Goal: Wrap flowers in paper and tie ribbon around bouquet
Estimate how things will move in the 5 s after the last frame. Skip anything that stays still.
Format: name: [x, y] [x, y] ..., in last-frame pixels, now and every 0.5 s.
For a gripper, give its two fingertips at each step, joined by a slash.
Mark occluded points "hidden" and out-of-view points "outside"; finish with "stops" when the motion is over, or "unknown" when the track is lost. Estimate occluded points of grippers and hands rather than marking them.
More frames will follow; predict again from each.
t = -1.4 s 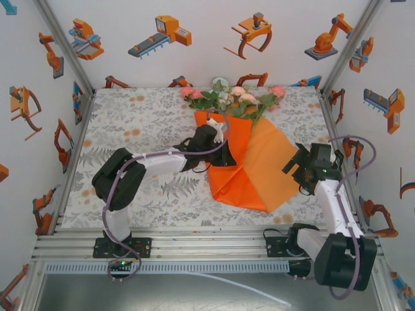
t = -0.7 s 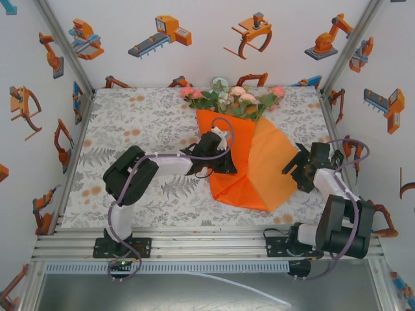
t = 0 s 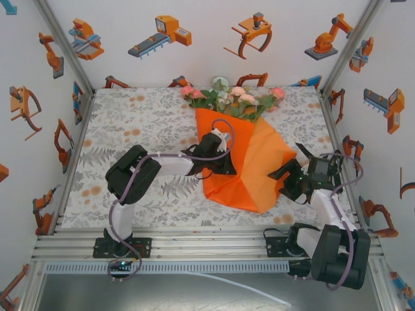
robot's left gripper: [234, 163]/[237, 163] [233, 163]/[236, 163] [233, 163]/[236, 163] [234, 163]/[237, 163] [234, 163]/[237, 163] [234, 163]/[237, 163] [235, 162]/[237, 162] [235, 162]/[238, 162] [231, 159]/[235, 159] [222, 161]/[226, 161] [223, 165]/[227, 165]
robot's right gripper: [278, 170]/[287, 183] [281, 180]/[291, 193] [283, 181]/[283, 181] [261, 154]/[263, 156] [260, 187]/[271, 197] [259, 197]/[268, 207] [264, 198]/[264, 198] [253, 164]/[253, 164] [252, 177]/[262, 181] [255, 200]/[267, 209] [260, 198]/[267, 206]

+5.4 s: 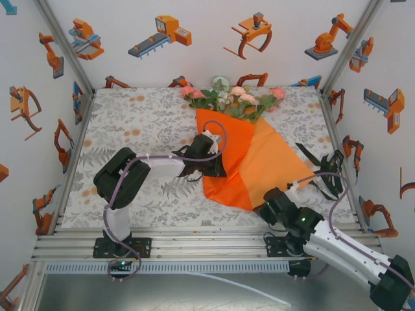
orange wrapping paper: [247, 162] [243, 152] [237, 150] [231, 149] [230, 148] [230, 148] [229, 148] [227, 147] [226, 147] [224, 146] [222, 146]
robot's left gripper: [223, 165]/[227, 165] [224, 165]/[228, 166] [223, 165]/[227, 165] [210, 157]/[214, 155] [220, 149]/[225, 143] [231, 154]/[232, 151] [231, 152]/[231, 152] [229, 148]/[229, 148] [220, 150]/[220, 150] [210, 145]/[210, 145] [203, 149]/[203, 149]
robot's right gripper: [264, 203]/[264, 203] [253, 178]/[253, 178] [224, 163]/[224, 163] [220, 165]/[220, 165] [215, 166]/[215, 166] [216, 167]/[216, 167] [232, 151]/[244, 151] [254, 145]/[267, 151] [252, 141]/[265, 148] [232, 145]/[246, 149] [225, 156]/[238, 158]

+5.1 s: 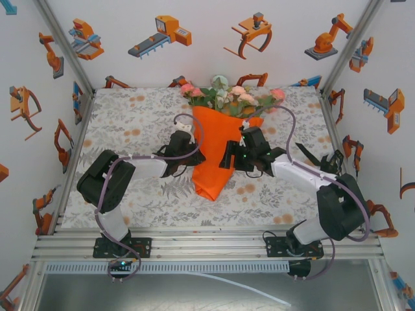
robot's left gripper: [203, 149]/[203, 149] [201, 149]/[202, 149] [192, 147]/[199, 145] [199, 164]/[202, 163] [198, 170]/[200, 169] [199, 170]/[201, 169] [201, 171]/[203, 170] [201, 171]/[203, 170] [199, 172]/[201, 171] [198, 172]/[200, 172] [194, 173]/[198, 172]
robot's right gripper: [224, 155]/[237, 158] [216, 163]/[222, 165] [215, 165]/[221, 166] [214, 166]/[221, 167] [210, 173]/[215, 174] [216, 185]/[219, 185] [230, 164]/[232, 165] [243, 153]/[245, 156] [256, 138]/[258, 140] [268, 124]/[270, 127] [273, 112]/[275, 117]

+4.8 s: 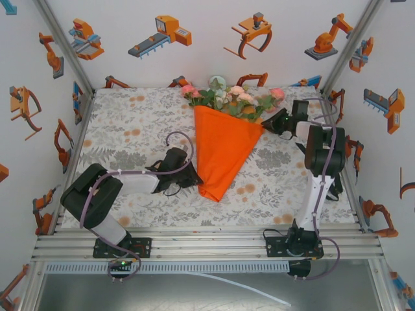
robot's left gripper: [197, 173]/[199, 172] [191, 165]/[196, 164] [190, 159]/[198, 158] [196, 166]/[200, 165] [207, 171]/[211, 170] [198, 168]/[204, 167] [206, 162]/[212, 161] [212, 175]/[216, 175] [209, 172]/[216, 172] [202, 156]/[213, 156] [193, 157]/[208, 163]
robot's right gripper: [270, 118]/[272, 121] [272, 111]/[277, 117] [240, 158]/[253, 167] [247, 152]/[253, 157] [247, 140]/[252, 143] [248, 147]/[254, 151] [234, 172]/[239, 174] [234, 174]/[239, 176] [239, 150]/[244, 153] [282, 127]/[292, 133] [307, 140]/[324, 146]

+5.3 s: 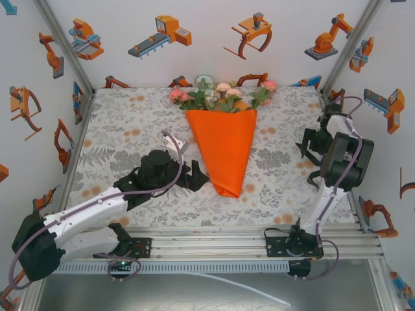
black printed ribbon: [326, 170] [325, 170] [324, 170] [324, 170] [322, 169] [314, 164] [293, 161] [278, 161] [268, 163] [258, 165] [252, 167]
robot's left gripper: [190, 159]/[206, 166] [187, 160]/[203, 167] [186, 159]/[203, 166] [180, 157]/[197, 163] [176, 157]/[193, 162] [182, 155]/[198, 160] [203, 137]/[218, 139] [206, 128]/[215, 116] [209, 118]/[209, 118] [189, 114]/[189, 114] [160, 117]/[160, 117]
robot's right gripper: [307, 150]/[323, 154] [306, 151]/[308, 152] [309, 136]/[323, 139] [304, 149]/[318, 151] [304, 152]/[304, 152] [283, 117]/[283, 117] [247, 114]/[247, 114] [223, 122]/[223, 122] [213, 126]/[215, 126] [242, 112]/[254, 112] [288, 154]/[301, 161]

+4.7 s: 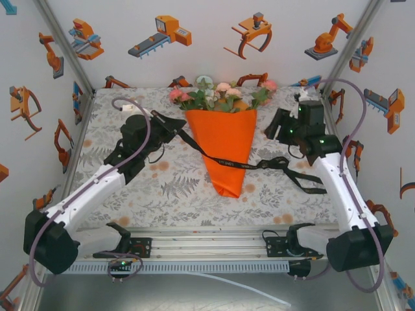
black printed ribbon: [254, 166] [251, 167] [248, 168] [241, 168] [224, 166] [218, 168] [215, 172] [215, 173] [217, 172] [215, 173] [212, 176]
robot's left gripper: [173, 113]/[173, 113] [155, 119]/[155, 119] [155, 121]/[155, 121] [148, 121]/[148, 121] [88, 107]/[88, 107] [69, 116]/[69, 116] [65, 128]/[65, 128] [97, 127]/[102, 123] [179, 161]/[187, 170] [184, 171]/[188, 178] [166, 156]/[166, 156]
robot's right gripper: [272, 121]/[285, 126] [296, 161]/[307, 170] [296, 167]/[302, 178] [298, 171]/[298, 171] [333, 129]/[334, 130] [254, 153]/[266, 150] [251, 171]/[259, 163] [257, 158]/[257, 158] [258, 151]/[258, 151] [258, 151]/[258, 151] [271, 159]/[271, 159]

